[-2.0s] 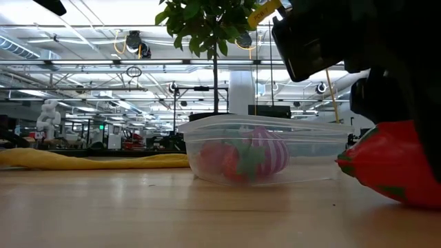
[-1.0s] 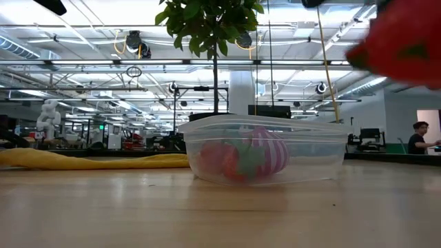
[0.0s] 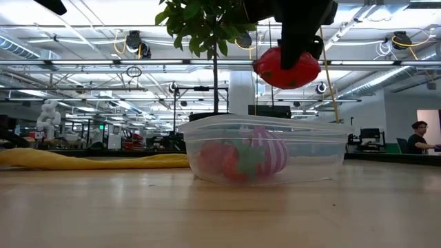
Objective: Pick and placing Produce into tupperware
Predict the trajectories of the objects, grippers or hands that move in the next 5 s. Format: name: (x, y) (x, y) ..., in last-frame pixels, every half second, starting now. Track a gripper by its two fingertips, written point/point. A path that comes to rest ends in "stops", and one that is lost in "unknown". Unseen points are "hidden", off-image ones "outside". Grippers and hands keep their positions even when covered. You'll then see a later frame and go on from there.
red toy dragon fruit: (287, 67) (302, 115) (291, 114) (285, 114) (283, 114) (283, 116) (283, 120) (285, 124) stops
robot's left gripper: (63, 15)/outside (64, 14)/outside (68, 17)/(65, 2) stops
robot's right gripper: (289, 63)/(291, 81) (305, 114)/(304, 122) (293, 110)/(293, 120) (288, 111)/(289, 121) (287, 112)/(289, 122) (283, 119)/(286, 128) (284, 120)/(286, 130) (289, 123)/(291, 132) stops

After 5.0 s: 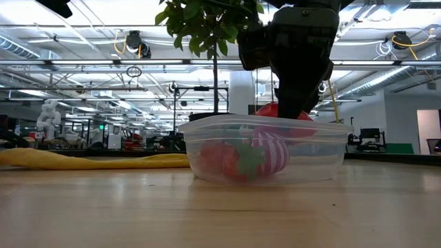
red toy dragon fruit: (285, 123) (285, 123) (307, 146) (306, 152) stops
robot's right gripper: (288, 119)/(289, 130) (288, 120)/(289, 130) (293, 115)/(292, 132) (293, 112)/(288, 131) (282, 59)/(276, 90) outside outside outside outside outside outside

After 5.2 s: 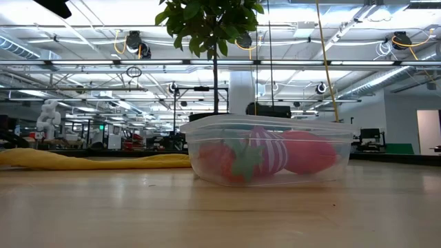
purple toy grapes: hidden hidden hidden hidden hidden hidden hidden hidden hidden (415, 77) (370, 46)
robot's right gripper: outside outside outside outside outside outside outside outside outside outside/(427, 98) (356, 10)/(344, 59)

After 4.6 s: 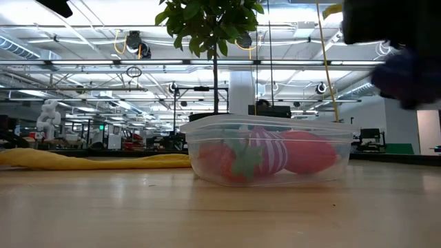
purple toy grapes: (415, 77) (358, 39) (336, 15) (322, 8) (309, 46) (289, 79) (270, 83) (255, 73) (261, 77) (271, 84) (275, 86)
robot's right gripper: (405, 31)/(390, 79) (357, 6)/(346, 57) outside/(323, 24) outside/(304, 29) (311, 44)/(303, 63) (293, 85)/(285, 98) (268, 76)/(264, 91) (252, 64)/(250, 82) (258, 68)/(255, 85) (276, 82)/(273, 96) (276, 82)/(274, 97)

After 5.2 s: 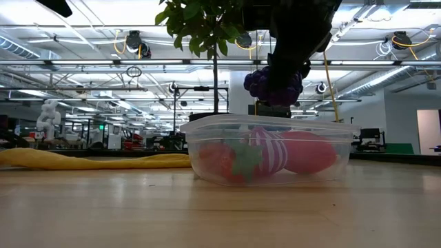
purple toy grapes: (274, 86) (274, 100) (273, 113) (275, 121) (269, 123) (269, 136) stops
robot's right gripper: (276, 83)/(274, 98) (277, 109)/(274, 121) (279, 108)/(274, 122) (277, 101)/(272, 116) (273, 58)/(267, 80) outside/(355, 16) outside outside outside outside outside

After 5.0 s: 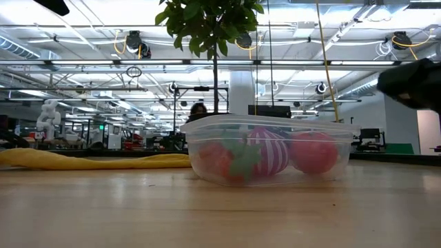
robot's right gripper: outside outside outside outside outside outside outside outside outside/(436, 56) (302, 23)/(282, 36) (292, 57)/(277, 64)

